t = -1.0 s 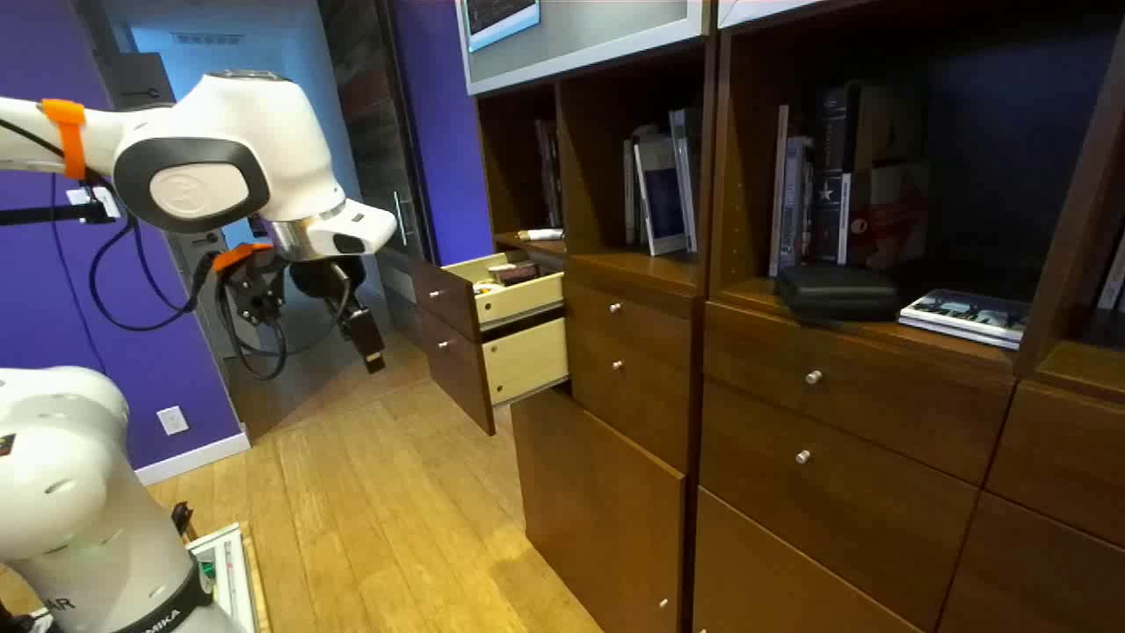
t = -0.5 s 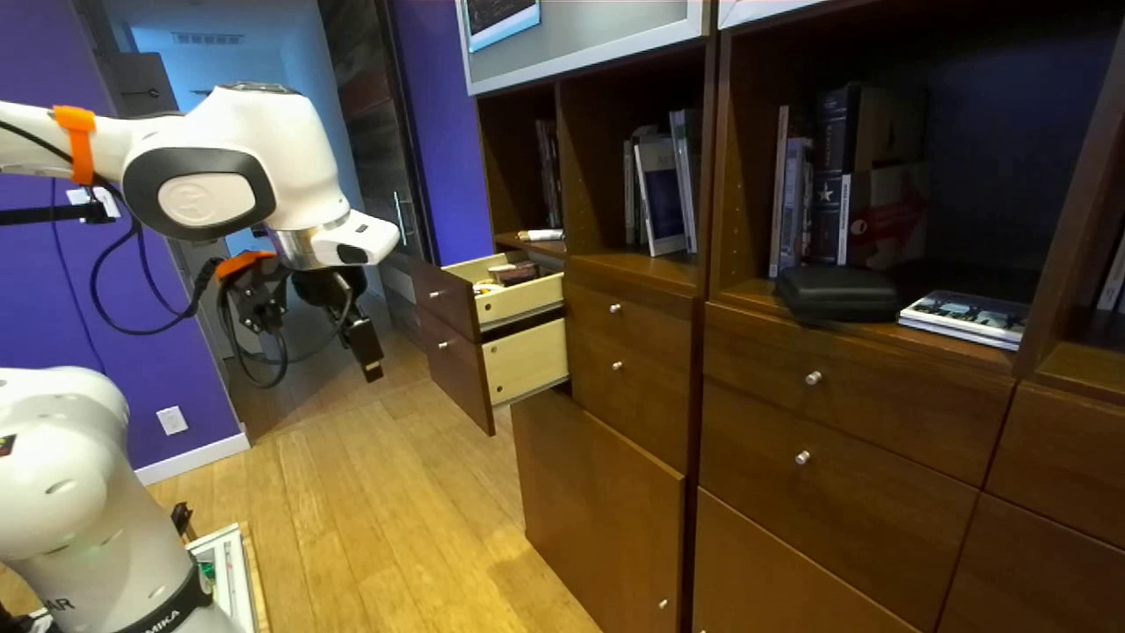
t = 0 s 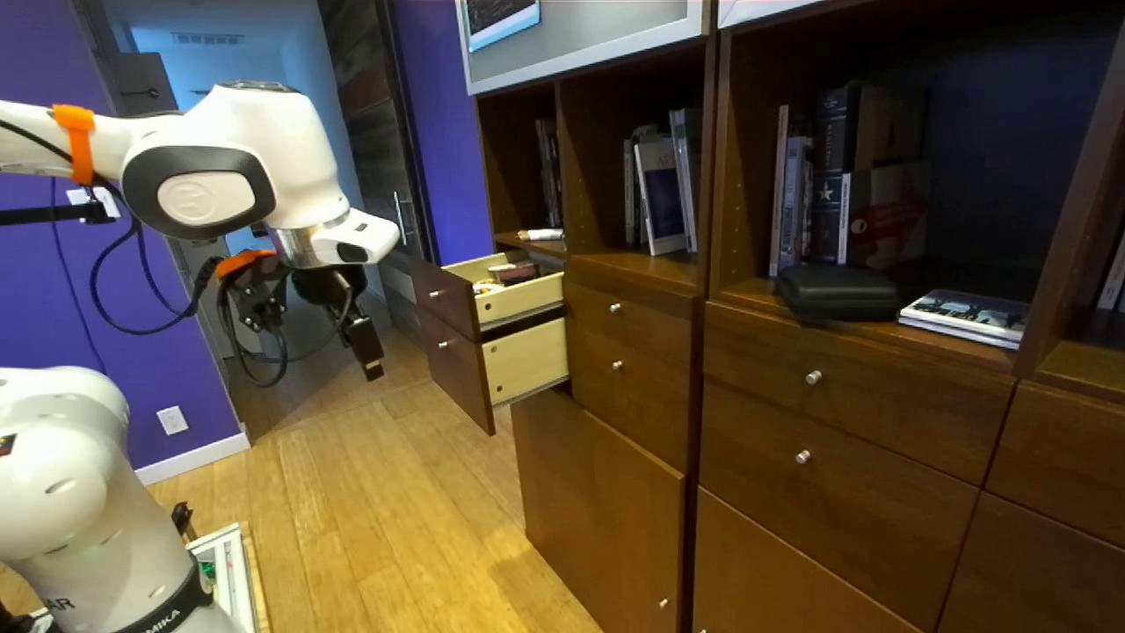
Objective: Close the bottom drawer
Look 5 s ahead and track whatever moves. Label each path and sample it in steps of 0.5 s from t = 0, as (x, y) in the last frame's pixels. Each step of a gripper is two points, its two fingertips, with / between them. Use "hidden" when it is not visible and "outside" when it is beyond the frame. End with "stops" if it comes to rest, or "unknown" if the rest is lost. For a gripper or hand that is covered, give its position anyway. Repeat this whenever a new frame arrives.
dark wooden drawer with light sides: (494, 357) (494, 357) (494, 357) (494, 357) (494, 357) (494, 357) (494, 357) (504, 355) (520, 352) (533, 349) (538, 348)
gripper: (376, 377)/(355, 347) (392, 370)/(367, 334) (410, 386)/(392, 345) (423, 371)/(416, 351) (450, 372)/(450, 371) (466, 376)/(466, 376) (471, 373)/(471, 373) (491, 361)/(491, 361) (509, 356)/(509, 355) (526, 348)/(526, 348) (535, 354)/(535, 354)

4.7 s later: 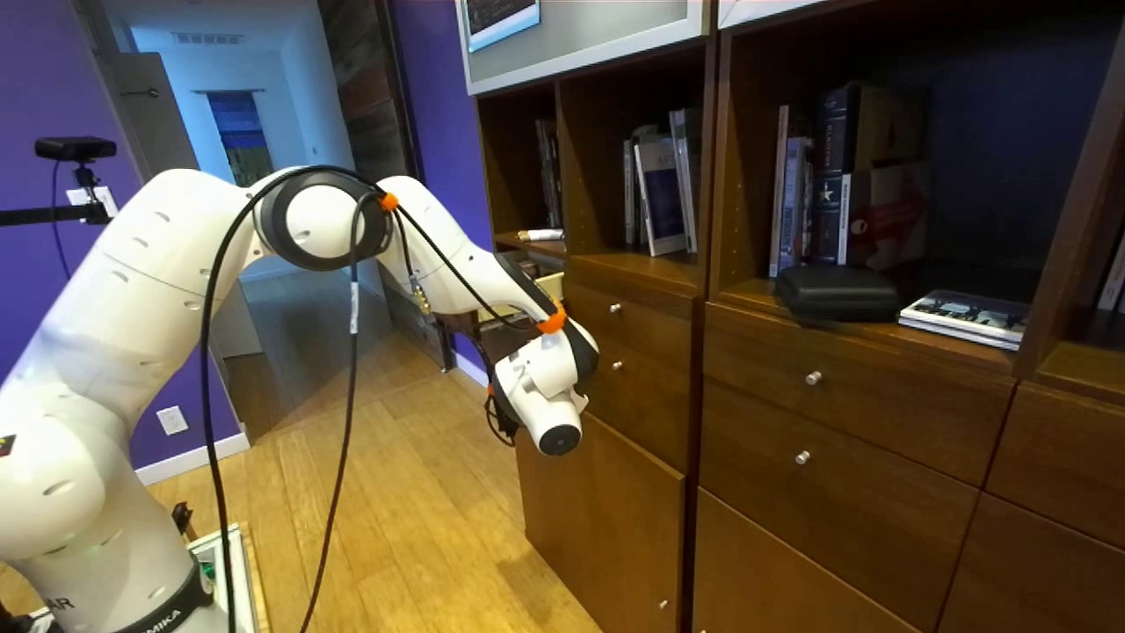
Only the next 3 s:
gripper: (529, 351)/(529, 350) (540, 350)/(540, 350) (549, 357)/(549, 356) (549, 391)/(549, 389) (531, 401)/(521, 377) (505, 398)/(485, 366) (496, 386)/(475, 360)

